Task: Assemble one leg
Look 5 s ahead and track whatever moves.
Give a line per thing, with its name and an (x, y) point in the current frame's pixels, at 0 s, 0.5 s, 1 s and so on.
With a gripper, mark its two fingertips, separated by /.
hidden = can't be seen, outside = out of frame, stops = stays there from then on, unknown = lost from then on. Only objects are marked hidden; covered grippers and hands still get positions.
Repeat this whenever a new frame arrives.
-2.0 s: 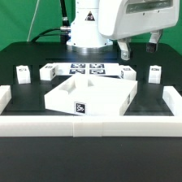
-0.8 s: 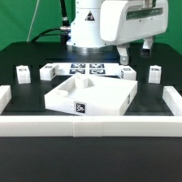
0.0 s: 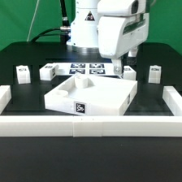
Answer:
white square tabletop: (92, 94) (92, 94) (91, 95) (88, 96) (87, 96) (90, 98) (98, 100) (112, 101) (135, 101) (137, 101) (137, 101)
gripper: (121, 72)/(131, 64) (107, 84)/(116, 76) (104, 90)/(113, 81) (107, 87)/(109, 85) (108, 86)/(109, 85) (107, 86)/(107, 85) (111, 89)/(111, 88) (114, 89)/(113, 89) (133, 90)/(133, 89) (134, 90)/(134, 89) (135, 94)/(132, 87)

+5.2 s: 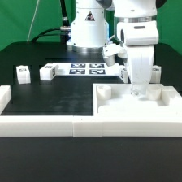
gripper: (136, 95)/(132, 86) (135, 90)/(132, 80) (141, 67)/(145, 60) (136, 68)/(148, 61) (135, 66)/(159, 62) (141, 64)/(167, 64) (142, 66)/(167, 65) (141, 64)/(166, 64) (142, 65)/(167, 65) (142, 72)/(167, 73) (143, 73)/(166, 74)

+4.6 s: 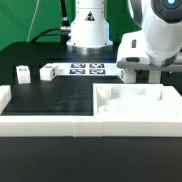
white table leg with tags: (155, 74) (155, 74) (155, 74) (154, 64) (153, 54) (151, 50) (151, 48) (153, 50) (153, 52) (157, 56) (163, 64)
gripper: (142, 73)/(166, 74) (146, 73)/(163, 74) (149, 73)/(160, 74) (148, 63)/(159, 63) (146, 50)/(157, 50) (145, 52)/(156, 52) (142, 47)/(154, 46) (152, 50)/(164, 48) (146, 52)/(158, 50) (149, 54)/(161, 53) (153, 65)/(166, 64)

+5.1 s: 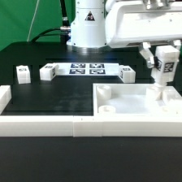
white table leg with tags: (165, 66) (168, 67) (174, 73) (173, 87) (172, 91) stops
gripper: (155, 66)/(168, 65) (158, 67)/(171, 65) (167, 72)/(180, 71) (166, 88)/(179, 86) (164, 91)/(178, 90) (159, 92)/(180, 90) (154, 93)/outside (158, 74)/outside (158, 78)/outside (155, 80)/outside (158, 80)/outside

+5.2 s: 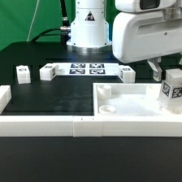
white table leg with tags: (173, 91) (172, 91) (168, 91) (168, 91) (169, 90) (167, 91) (167, 91) (168, 91) (170, 91) (169, 91) (168, 91)
gripper: (163, 79)/(177, 76) (161, 80)/(176, 77) (161, 78)/(178, 79) (168, 77)/(180, 80) (172, 76)/outside (160, 78)/outside (152, 83)/outside (155, 84)/outside (162, 83)/(177, 80) (161, 83)/(177, 82) (162, 82)/(177, 84)

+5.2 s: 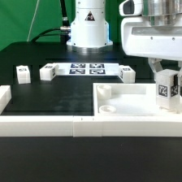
gripper: (163, 82)/(177, 84) (168, 81)/(176, 85) (164, 79)/outside (156, 81)/outside (153, 83)/outside (149, 86)/outside (159, 85)/(174, 83) (159, 85)/(176, 84) (162, 84)/(177, 86) (167, 84)/(176, 87) (168, 82)/(180, 89)

